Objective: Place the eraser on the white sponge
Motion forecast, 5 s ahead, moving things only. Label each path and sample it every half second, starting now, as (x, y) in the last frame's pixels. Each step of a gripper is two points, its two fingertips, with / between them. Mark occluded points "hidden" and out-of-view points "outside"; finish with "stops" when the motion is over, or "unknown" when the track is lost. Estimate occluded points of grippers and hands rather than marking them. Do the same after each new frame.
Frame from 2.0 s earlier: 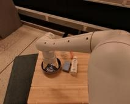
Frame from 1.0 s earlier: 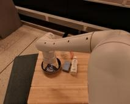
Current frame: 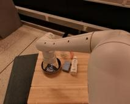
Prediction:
robot's right gripper: (45, 68)/(58, 67) (44, 60)/(57, 57) (42, 53)/(54, 48) (46, 53)/(59, 50) (47, 51)/(59, 48) (47, 51)/(57, 48) (48, 50)/(57, 47) (48, 50)/(58, 47) (47, 49)/(56, 45) (46, 50)/(56, 47) (46, 52)/(55, 49)

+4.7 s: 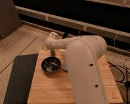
dark rectangular eraser: (53, 53) (53, 53) (53, 53) (53, 53) (53, 53) (54, 53) (53, 48) (52, 45) (55, 50) (59, 54) (61, 58)
robot's right gripper: (45, 50)/(54, 47) (47, 51)/(55, 49) (47, 53)/(56, 51) (48, 55)/(56, 53) (50, 55)/(56, 53) (53, 53)/(54, 53) (52, 44)/(53, 44) (51, 44)/(51, 44) (56, 47)/(57, 47) (58, 53)/(59, 53) (61, 56)/(62, 56)

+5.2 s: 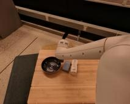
dark rectangular eraser: (61, 59) (61, 58) (62, 58) (63, 59) (63, 59) (63, 59) (61, 59) (65, 60) (68, 61) (68, 61) (68, 62)
robot's right gripper: (61, 56)/(62, 56) (61, 56)/(62, 56) (62, 56)/(63, 56) (63, 57)/(64, 57) (63, 57)/(64, 57) (63, 57)/(64, 57) (60, 57)/(61, 57) (66, 57)/(67, 57) (68, 58)/(69, 58) (68, 58)/(69, 58) (68, 60)/(69, 60)

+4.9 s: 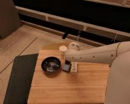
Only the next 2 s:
dark rectangular eraser: (68, 61) (67, 68) stops
robot's right gripper: (68, 59)/(69, 59) (66, 66)/(67, 66) (66, 64)/(67, 65) (63, 65)/(70, 65) (62, 65)/(70, 65)

